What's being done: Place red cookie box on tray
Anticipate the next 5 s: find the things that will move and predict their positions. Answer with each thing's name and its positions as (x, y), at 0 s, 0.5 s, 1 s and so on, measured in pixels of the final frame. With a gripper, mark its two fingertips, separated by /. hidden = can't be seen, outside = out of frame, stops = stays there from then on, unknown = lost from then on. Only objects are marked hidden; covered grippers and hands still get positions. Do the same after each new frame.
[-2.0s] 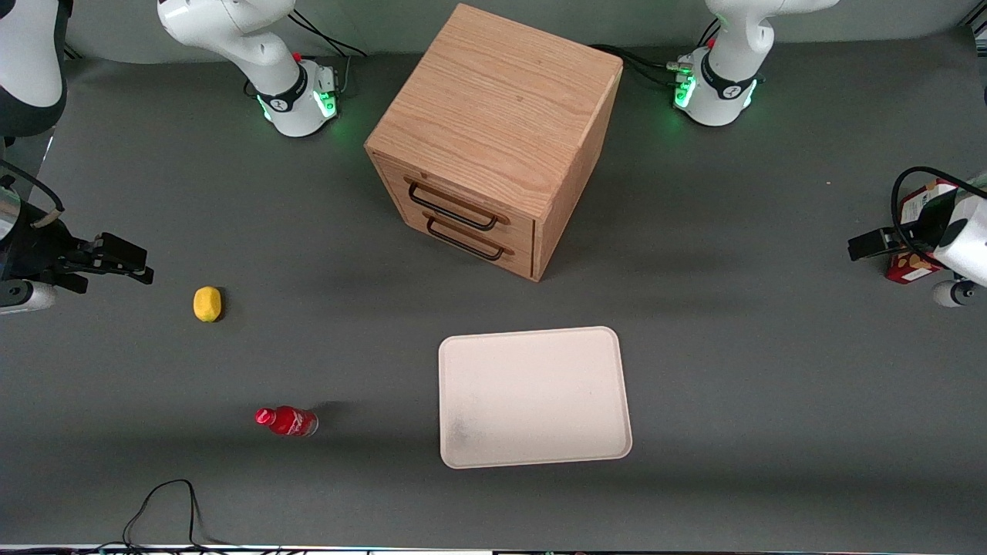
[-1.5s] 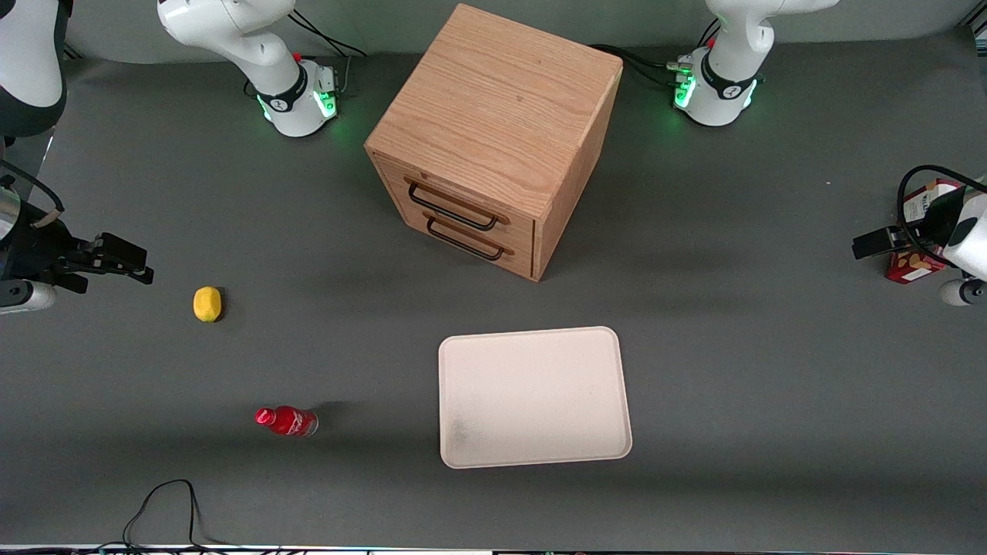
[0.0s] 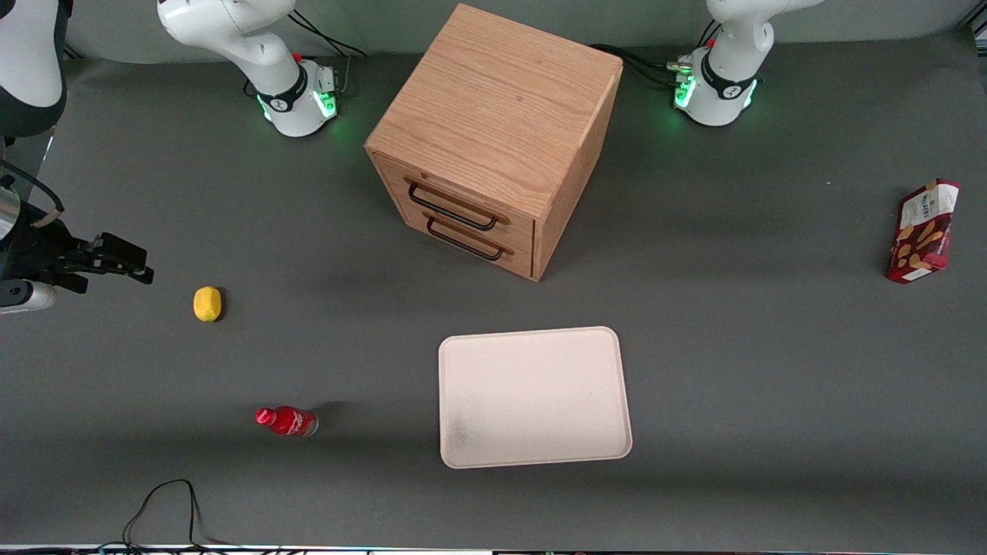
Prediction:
red cookie box: (922, 231) (922, 231) (922, 231) (922, 231) (922, 231) (922, 231) (922, 231) (921, 229) (961, 223) hidden hidden
gripper: outside outside outside outside (936, 216)/(981, 223) (906, 216)/(948, 226) (905, 222)/(934, 229) (917, 227)/(919, 227) (978, 222)/(980, 222) outside outside

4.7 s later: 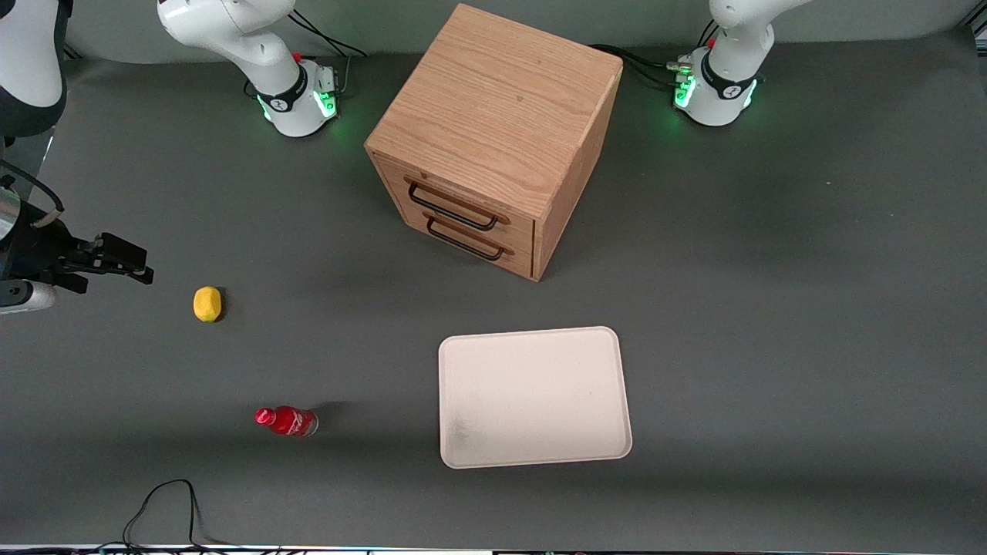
red cookie box: hidden hidden (788, 279) (707, 329) (625, 379) (618, 385) stops
gripper: outside (928, 229)/(930, 229) (758, 292)/(760, 291) (636, 357)/(638, 357) (624, 378)/(626, 378) (620, 387)/(622, 387) (616, 387)/(618, 387) (602, 392)/(630, 388) (600, 391)/(642, 385) (646, 377)/(693, 369) (678, 347)/(729, 339)

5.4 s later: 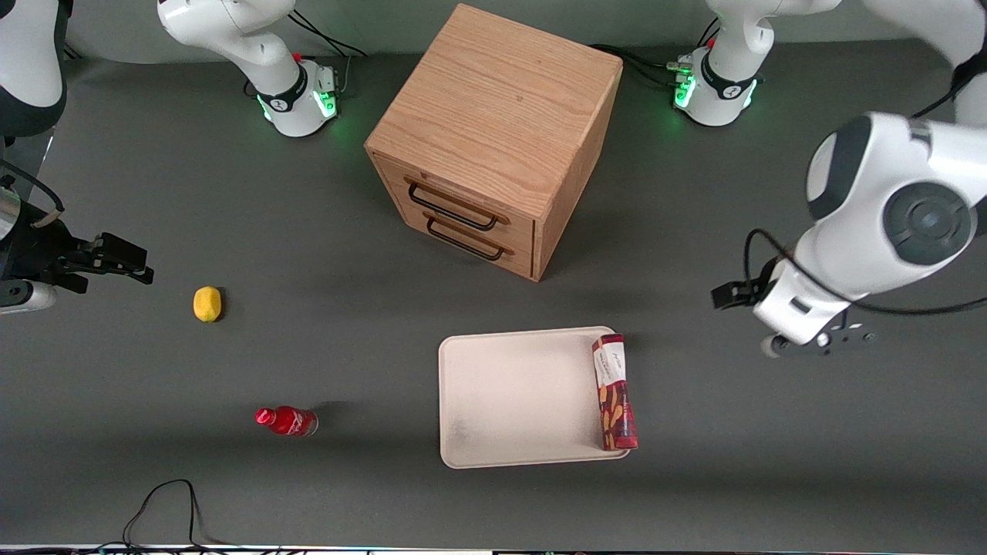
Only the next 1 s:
gripper: (727, 300)/(783, 294) (793, 241)/(856, 232) (845, 221)/(912, 211)

